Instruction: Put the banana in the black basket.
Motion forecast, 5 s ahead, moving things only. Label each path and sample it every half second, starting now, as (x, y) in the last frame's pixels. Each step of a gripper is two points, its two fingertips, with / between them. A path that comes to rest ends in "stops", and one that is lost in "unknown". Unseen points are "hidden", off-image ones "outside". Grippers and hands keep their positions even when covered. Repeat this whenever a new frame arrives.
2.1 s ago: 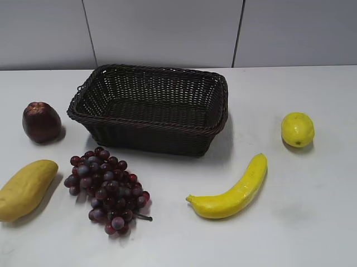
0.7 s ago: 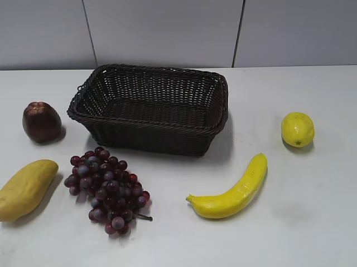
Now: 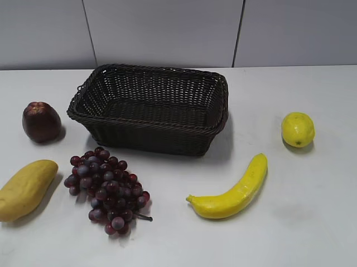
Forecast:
yellow banana: (235, 195) (235, 195) (235, 195) (235, 195) (235, 196) (235, 200) (235, 205) (239, 204) (245, 168) (204, 75) (169, 62)
robot's right gripper: outside outside (266, 148)/(305, 148) (239, 180)/(277, 185) (223, 175)/(262, 189) (223, 188)/(260, 201) (229, 190)/(254, 198) (235, 190)/(256, 195) (243, 160)/(266, 162) (198, 49)/(219, 53) (161, 52)/(178, 57)

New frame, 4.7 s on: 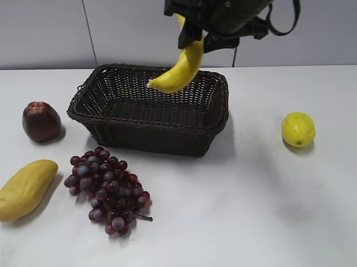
yellow banana: (185, 62) (160, 63) (155, 91) (155, 98) stops
robot's right gripper: (179, 45)/(199, 49) (157, 60)/(174, 64) (150, 66)/(179, 71) (184, 64)/(216, 59) (275, 51)/(313, 31) outside outside outside stops

